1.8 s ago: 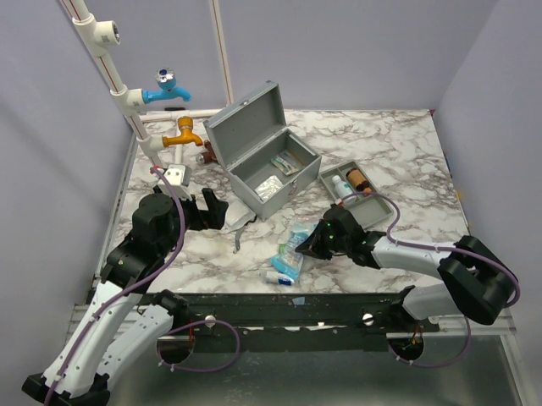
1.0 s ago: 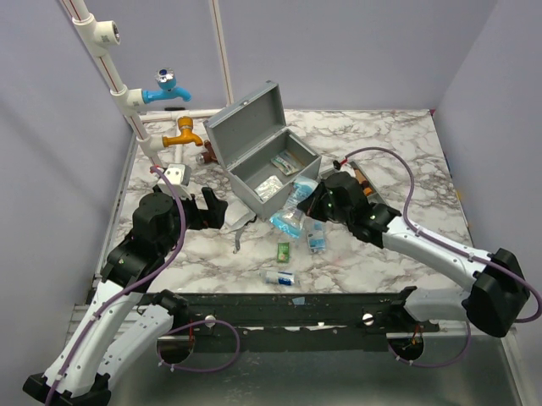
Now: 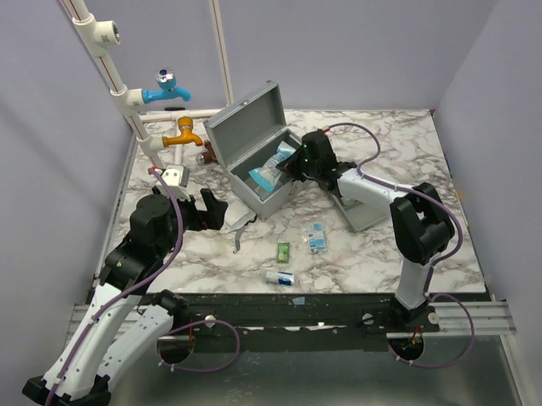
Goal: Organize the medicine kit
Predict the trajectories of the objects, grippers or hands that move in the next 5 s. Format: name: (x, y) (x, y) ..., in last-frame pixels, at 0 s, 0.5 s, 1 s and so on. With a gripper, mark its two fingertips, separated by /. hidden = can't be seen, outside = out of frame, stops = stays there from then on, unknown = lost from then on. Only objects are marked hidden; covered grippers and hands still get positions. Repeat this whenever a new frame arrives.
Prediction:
robot's right gripper: (279, 166)/(279, 166) (271, 161)/(273, 163) (271, 156)/(279, 161) (281, 174)/(295, 177) (280, 215)/(296, 211) (274, 239)/(291, 228) (273, 245)/(293, 236) (277, 247)/(297, 242) (274, 254)/(291, 250) (280, 250)/(288, 248) (294, 232)/(300, 232)

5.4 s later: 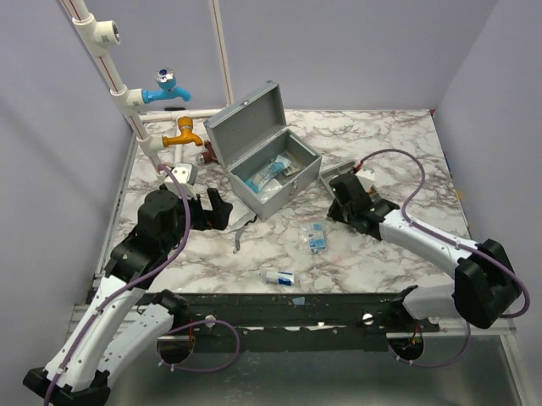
small clear bag of blue wipes: (316, 238) (316, 238) (316, 238) (316, 238) (316, 238) (316, 238) (316, 238) (314, 237) (308, 237) (314, 224) (320, 212)
robot's right gripper: (332, 209)/(338, 211) (359, 206)/(364, 209) (365, 210)/(370, 215) (362, 202)/(373, 215) (352, 191)/(367, 201) (320, 209)/(336, 213) (319, 233)/(333, 236) (315, 232)/(321, 233) (318, 233)/(318, 233) (323, 223)/(323, 223) (323, 202)/(323, 202)

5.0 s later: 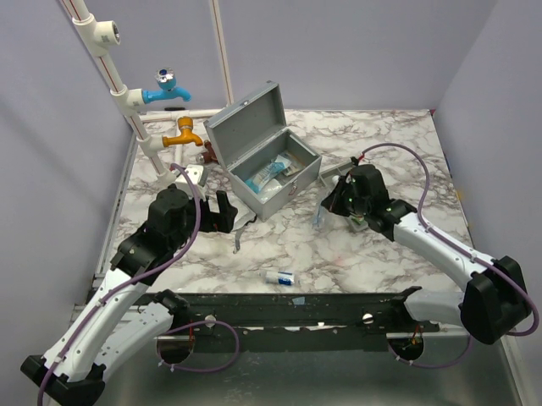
small clear bag of blue wipes: (320, 211) (312, 191) (295, 166) (279, 163) (267, 167) stops
robot's left gripper: (205, 203)/(236, 209) (205, 203)/(235, 208) (203, 202)/(234, 208) (202, 202)/(232, 208) (201, 202)/(232, 208) (201, 202)/(232, 208) (203, 202)/(233, 208) (200, 202)/(231, 207) (194, 200)/(226, 204) stops
robot's right gripper: (323, 203)/(323, 203) (320, 179)/(320, 179) (301, 153)/(301, 153) (279, 150)/(279, 150) (271, 156)/(273, 157) (274, 154)/(283, 160) (275, 179)/(289, 177) (262, 245)/(278, 230) (266, 276)/(277, 252) (271, 289)/(278, 262) (275, 284)/(281, 267)

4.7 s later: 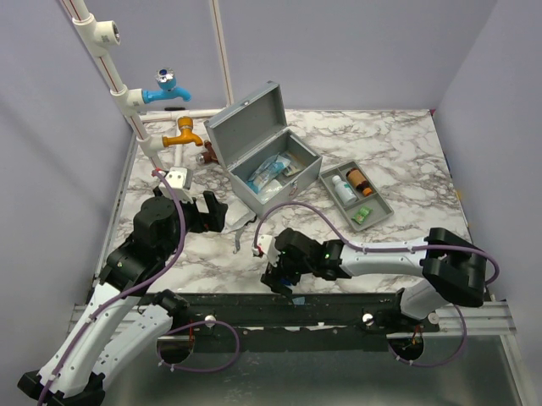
white bandage roll with blue label: (279, 277) hidden hidden hidden hidden (257, 178) (260, 185) (263, 190) stops
robot's right gripper: (272, 290)/(280, 265) (276, 279)/(279, 270) (274, 260)/(277, 256) (269, 187)/(273, 184) (265, 170)/(269, 168) (258, 181)/(262, 178) (251, 181)/(264, 172) (251, 174)/(275, 159) (263, 182)/(288, 174) (272, 201)/(292, 197) (262, 223)/(279, 221)

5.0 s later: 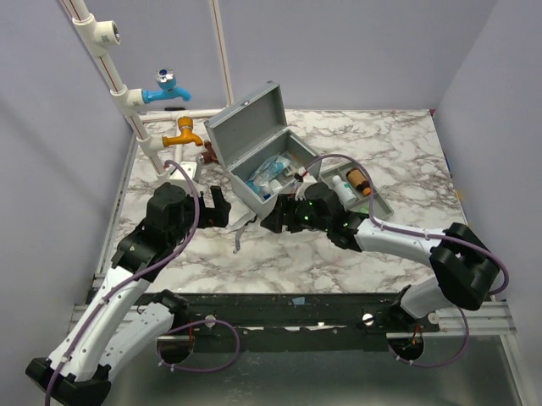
white gauze packet: (238, 216) (238, 216) (238, 216) (238, 216) (237, 214) (237, 210) (246, 196) (263, 174) (283, 159) (293, 151) (293, 154)
robot's left gripper: (198, 201)/(229, 204) (212, 211)/(241, 212) (223, 218)/(249, 218) (229, 210)/(251, 211) (233, 211)/(246, 211) (238, 211)/(238, 211) (241, 206)/(242, 206) (266, 178)/(266, 178) (290, 154)/(290, 154) (296, 142)/(296, 142) (294, 144)/(294, 144)
robot's right gripper: (262, 223)/(278, 221) (268, 226)/(285, 221) (274, 232)/(291, 226) (275, 234)/(292, 227) (276, 236)/(293, 230) (277, 237)/(294, 231) (287, 228)/(306, 222) (304, 210)/(327, 207) (321, 205)/(343, 206) (327, 203)/(350, 206) (327, 207)/(350, 210)

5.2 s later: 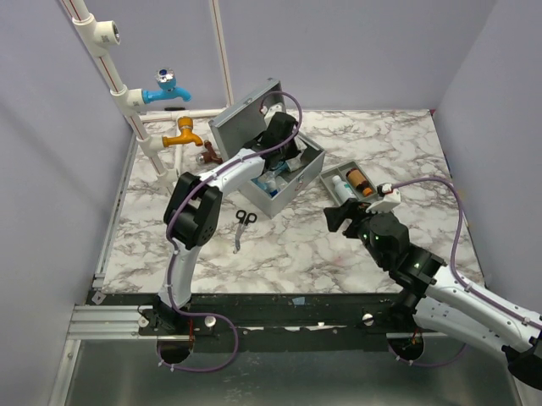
robot's left gripper: (295, 149)/(295, 149) (289, 160)/(297, 157) (285, 152)/(301, 149) (265, 172)/(283, 172) (230, 209)/(251, 207) (223, 228)/(243, 223) (228, 235)/(244, 232) (235, 234)/(246, 233) (236, 235)/(244, 235) (239, 236)/(242, 236) (248, 243)/(251, 243)
robot's right gripper: (327, 208)/(350, 211) (325, 210)/(349, 213) (326, 210)/(350, 213) (313, 217)/(338, 216) (294, 228)/(317, 223) (288, 231)/(309, 225) (286, 233)/(306, 227) (286, 233)/(306, 228) (286, 235)/(305, 230) stops

